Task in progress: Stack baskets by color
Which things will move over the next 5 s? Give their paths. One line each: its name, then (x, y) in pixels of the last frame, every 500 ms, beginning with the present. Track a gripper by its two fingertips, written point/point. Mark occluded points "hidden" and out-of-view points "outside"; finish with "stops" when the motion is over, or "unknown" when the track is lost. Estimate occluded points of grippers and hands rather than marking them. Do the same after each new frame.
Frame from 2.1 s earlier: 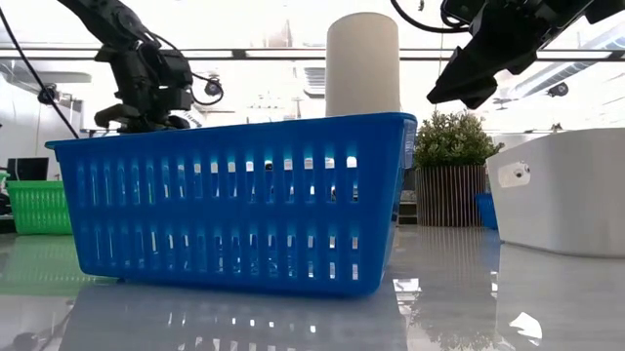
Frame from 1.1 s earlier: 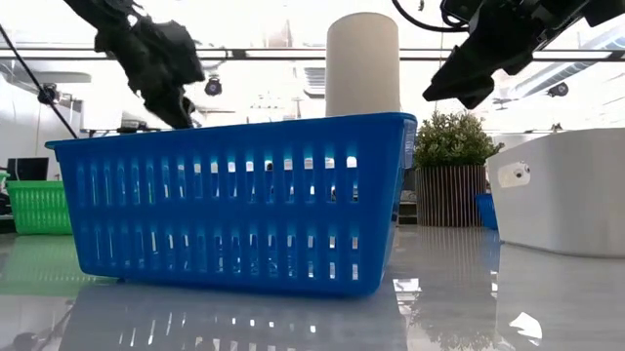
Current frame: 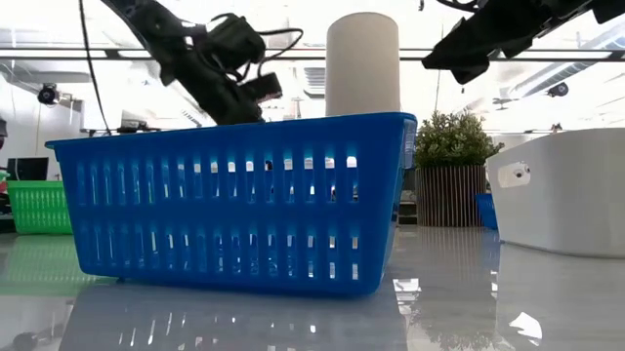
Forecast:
blue slotted basket: hidden hidden hidden hidden (265, 55) (264, 49) (277, 51) (309, 49) (332, 29) (294, 29) (236, 56)
robot's left gripper: (279, 165)/(278, 167) (287, 197)/(288, 203) (291, 194)/(291, 194) (280, 82)/(280, 82) outside outside outside outside outside outside outside
robot's right gripper: (440, 44)/(430, 54) (450, 56)/(440, 66) (449, 53)/(440, 64) (431, 41)/(420, 54) outside/(353, 10) (306, 0)/(293, 17) (296, 22)/(295, 22) (309, 38)/(309, 38) outside outside (230, 48)/(230, 48)

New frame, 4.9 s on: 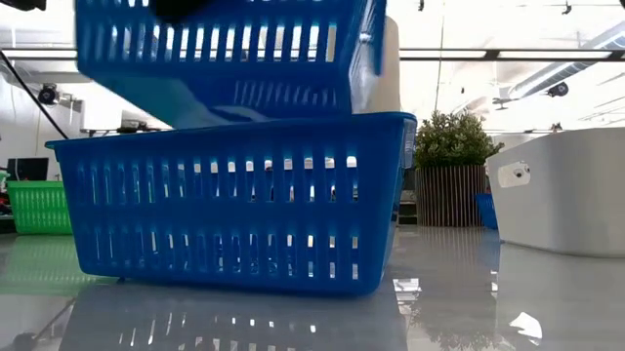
blue slotted basket: (234, 45) (244, 99) (239, 162) (237, 182) stops
white plastic bin: (571, 191) (571, 191) (571, 191) (571, 191) (571, 191) (571, 191) (571, 191) (571, 191) (571, 189) (568, 181) (565, 173)
robot's left gripper: outside outside outside outside outside outside (243, 0)/outside outside stops
robot's right gripper: (228, 33)/(228, 33) (238, 92)/(238, 92) (225, 86)/(242, 93) (245, 39)/(262, 56) outside/(301, 3) outside (519, 39)/(509, 48) (568, 110)/(549, 112) (512, 134)/(476, 125) (516, 183)/(488, 179) (496, 171)/(496, 171)

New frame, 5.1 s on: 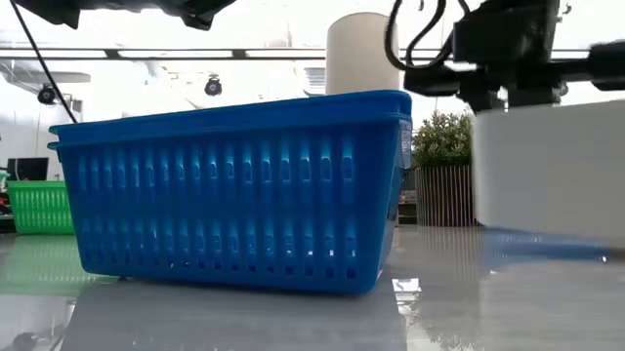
white plastic bin: (564, 172) (472, 129) (379, 87) (370, 85) (361, 84) (349, 86) (350, 98) (347, 106) (284, 105) (224, 109) (198, 124)
robot's left gripper: outside outside outside (347, 64)/(354, 69) (353, 81)/(360, 91) (341, 97)/(344, 105) (344, 103)/(344, 103) (343, 104)/(343, 104) (275, 89)/(275, 89) (212, 83)/(212, 83) (189, 114)/(189, 114)
robot's right gripper: (493, 158)/(493, 158) (453, 80)/(453, 80) (438, 71)/(438, 71) (428, 65)/(428, 65) (420, 73)/(420, 73) (409, 76)/(409, 76) (405, 76)/(409, 78) (401, 60)/(421, 68) (414, 18)/(431, 33) outside/(448, 9) outside/(452, 10)

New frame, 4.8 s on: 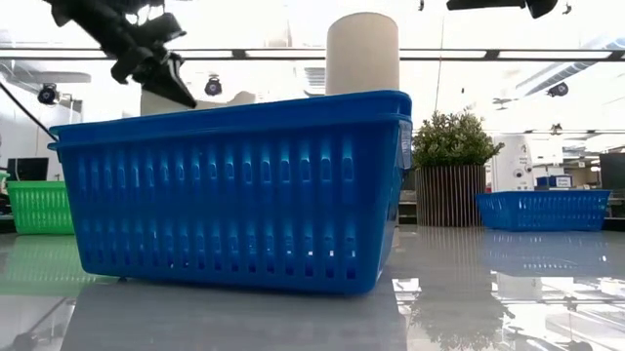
robot's left gripper: (192, 102)/(192, 102) (180, 130)/(180, 130) (173, 130)/(173, 130) (173, 132)/(173, 132) (175, 127)/(171, 129) (198, 109)/(204, 106) (223, 129)/(232, 130) (225, 141)/(234, 145) (221, 147)/(231, 151) (226, 156)/(228, 157) (232, 148)/(232, 148)
robot's right gripper: outside/(451, 7) outside/(453, 14) outside/(453, 15) outside/(453, 16) outside/(453, 16) outside/(453, 16) (447, 8)/(456, 22) (449, 12)/(457, 25) stops

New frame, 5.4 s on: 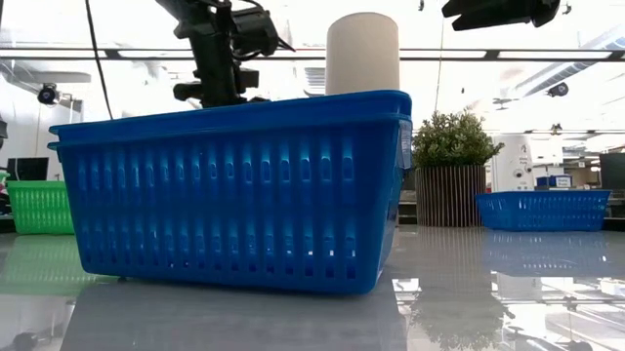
blue slotted basket: (543, 210) (543, 210) (543, 210) (543, 210) (543, 210) (543, 210) (543, 210) (542, 209) (532, 204) (503, 176) (440, 116)
robot's left gripper: (230, 137)/(230, 137) (225, 144)/(228, 145) (229, 131)/(239, 134) (232, 102)/(232, 101) (189, 86)/(176, 78) (187, 83)/(174, 75) (187, 83)/(173, 75) (189, 82)/(175, 75) (194, 81)/(180, 73) (181, 70)/(164, 60) (183, 52)/(167, 43)
robot's right gripper: (450, 14)/(457, 26) (450, 14)/(458, 26) (450, 15)/(458, 27) (452, 20)/(459, 33) (453, 25)/(460, 45) (465, 130)/(484, 131) (473, 177)/(491, 170) (480, 198)/(498, 188) (490, 202)/(493, 200) (488, 179)/(488, 179) (449, 82)/(449, 82)

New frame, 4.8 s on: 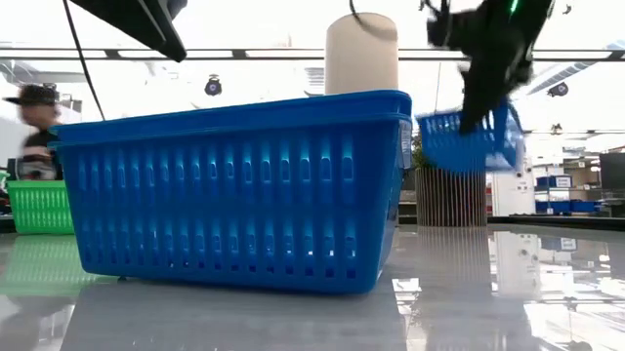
blue slotted basket: (471, 137) (394, 85) (334, 50) (274, 15) (258, 23) (261, 38) (260, 43) (258, 44) (256, 46) (252, 82) (248, 126)
robot's left gripper: (178, 53)/(160, 42) (185, 47)/(170, 39) (184, 25)/(170, 13) (184, 26)/(170, 14) (183, 27)/(169, 15) (183, 29)/(168, 17) (183, 29)/(168, 17) (183, 29)/(169, 17) (183, 29)/(169, 17) (183, 29)/(169, 17) (190, 19)/(176, 5)
robot's right gripper: (464, 124)/(464, 124) (456, 81)/(456, 81) (464, 47)/(464, 47) outside (413, 41)/(413, 41) (410, 70)/(410, 70) (402, 73)/(402, 73) (399, 71)/(399, 71) (406, 75)/(405, 75) (411, 71)/(386, 66) (413, 67)/(386, 65)

